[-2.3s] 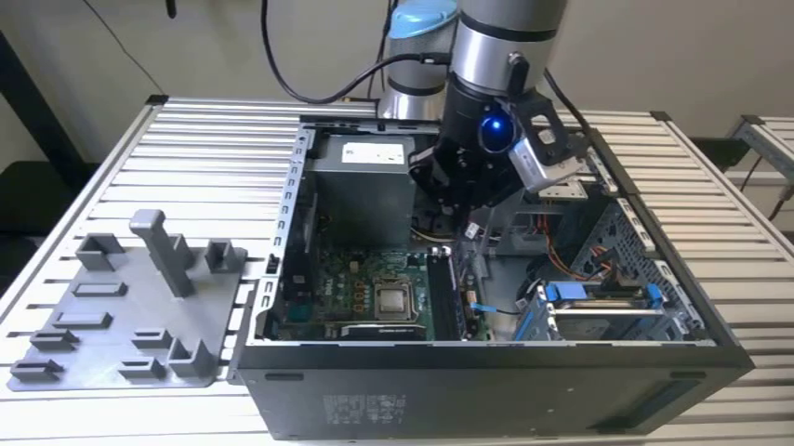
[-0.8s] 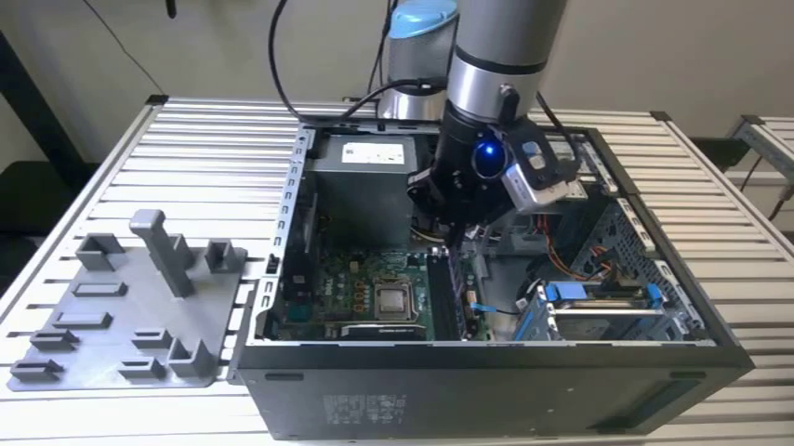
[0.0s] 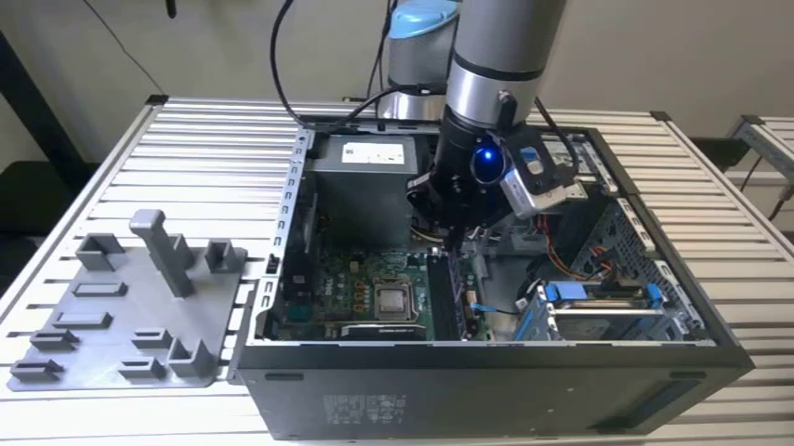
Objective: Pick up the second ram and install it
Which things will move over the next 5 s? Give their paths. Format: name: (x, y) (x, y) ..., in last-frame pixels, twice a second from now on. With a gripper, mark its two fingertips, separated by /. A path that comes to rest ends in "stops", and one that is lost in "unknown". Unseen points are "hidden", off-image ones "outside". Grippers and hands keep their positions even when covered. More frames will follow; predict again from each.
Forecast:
RAM stick: (453, 265) (452, 267) (451, 269) (451, 272) (450, 276) (449, 280) (448, 283) (448, 285) stops
gripper: (455, 245)/(451, 245) (455, 246)/(451, 246) (454, 250)/(450, 250) (452, 253)/(448, 253) (451, 258)/(447, 258) (449, 263)/(446, 262) (448, 266)/(445, 266) (448, 268)/(445, 268) (447, 270)/(444, 270) stops

